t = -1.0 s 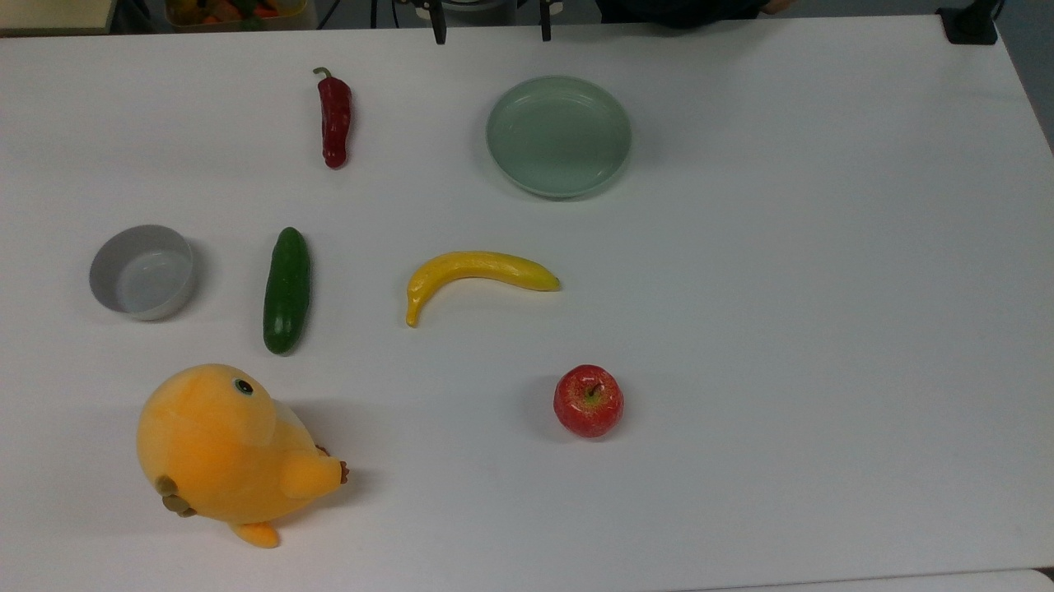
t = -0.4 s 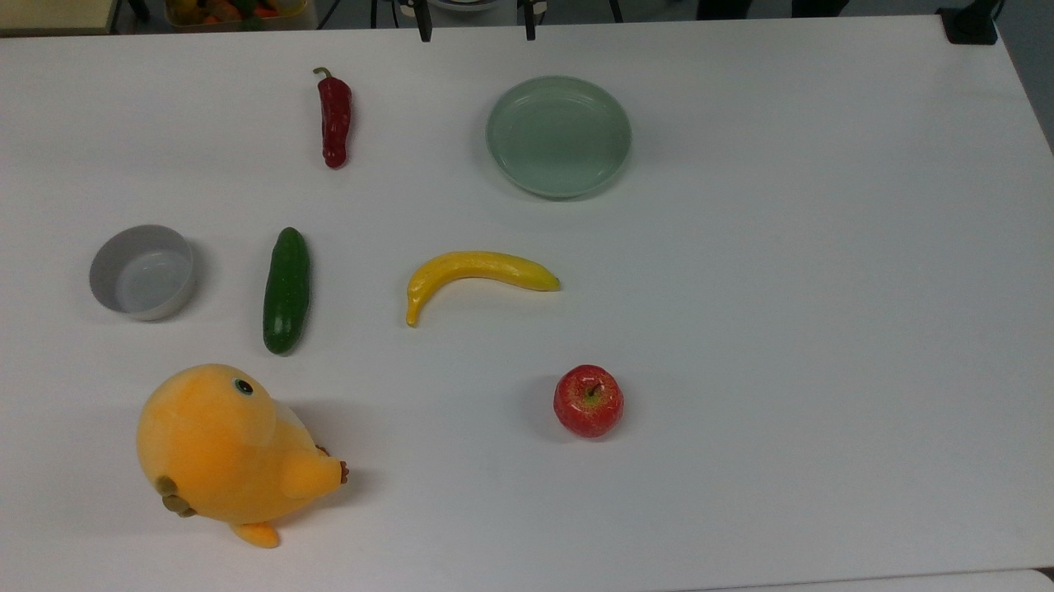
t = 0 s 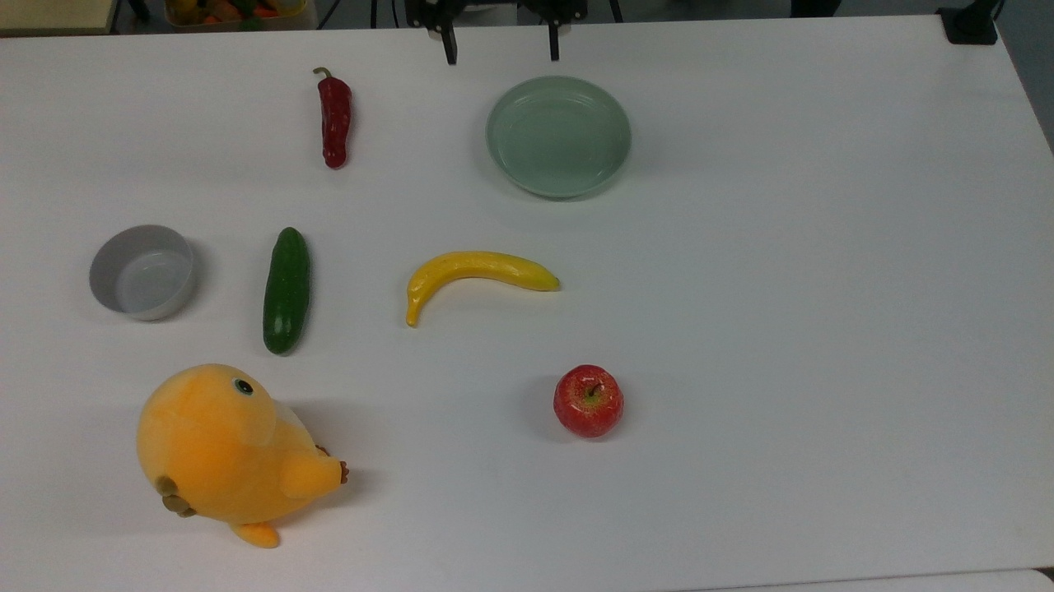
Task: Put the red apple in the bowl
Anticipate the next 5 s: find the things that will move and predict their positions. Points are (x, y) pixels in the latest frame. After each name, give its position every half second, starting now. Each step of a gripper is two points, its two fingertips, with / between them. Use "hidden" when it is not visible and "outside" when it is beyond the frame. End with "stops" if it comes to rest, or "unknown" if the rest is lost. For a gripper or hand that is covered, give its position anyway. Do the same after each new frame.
red apple: (588, 401) (588, 401) (588, 401) (588, 401) (588, 401) (588, 401) (588, 403) (563, 386) (493, 333) (361, 252) (192, 204)
gripper: (455, 59)/(548, 56) (487, 196)/(581, 195) (541, 322)/(630, 321) (552, 379)/(633, 378) (552, 402)/(630, 403) (552, 410)/(625, 410) (559, 414)/(618, 413) (543, 408)/(609, 410) (453, 328)/(529, 342) (316, 236)/(397, 245) (135, 198)/(215, 204)

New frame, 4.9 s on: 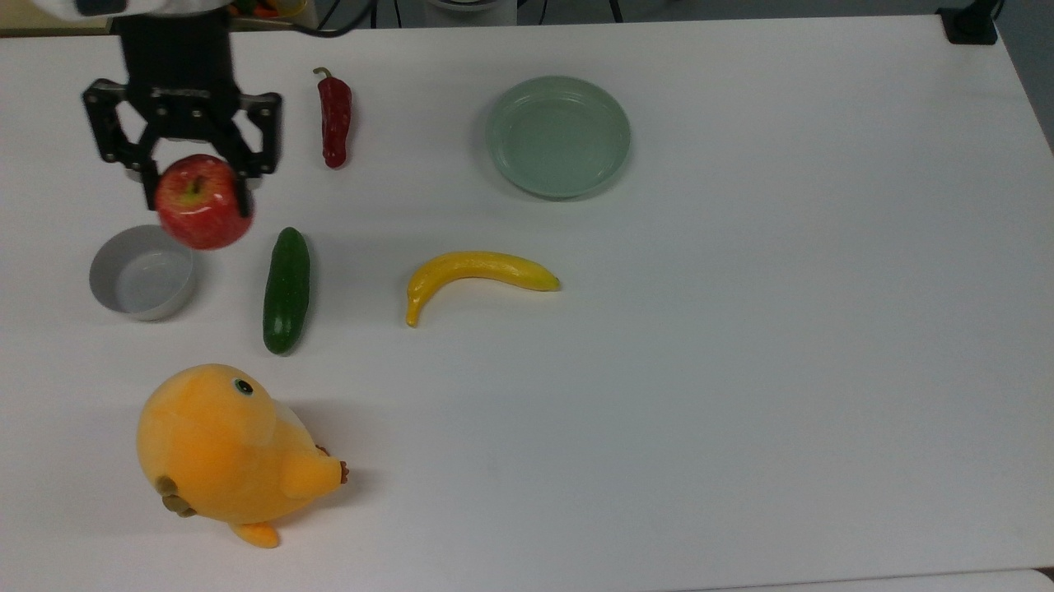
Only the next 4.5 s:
red apple: (203, 202) (139, 212) (107, 235) (126, 262) (134, 267) stops
gripper: (159, 200)/(241, 207) (61, 198)/(133, 204) (70, 245)/(135, 253) (92, 264)/(152, 274) (104, 272)/(163, 281) (96, 267)/(172, 279) (89, 264)/(166, 277) (99, 158)/(183, 168) outside outside

